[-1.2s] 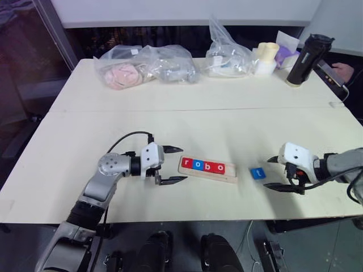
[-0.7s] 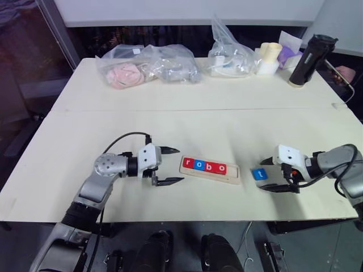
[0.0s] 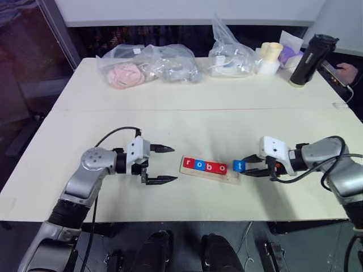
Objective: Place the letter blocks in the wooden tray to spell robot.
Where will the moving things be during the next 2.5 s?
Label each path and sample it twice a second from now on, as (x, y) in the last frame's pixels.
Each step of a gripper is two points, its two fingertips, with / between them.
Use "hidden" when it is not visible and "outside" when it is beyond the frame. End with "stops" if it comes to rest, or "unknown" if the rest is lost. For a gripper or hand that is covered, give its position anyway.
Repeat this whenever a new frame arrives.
blue letter t block: (239, 166) (235, 168) (233, 170) stops
right gripper: (241, 160)/(240, 173) (237, 159)/(236, 176) (235, 156)/(233, 179) (237, 151)/(235, 175) (240, 149)/(238, 172) (246, 147)/(243, 171)

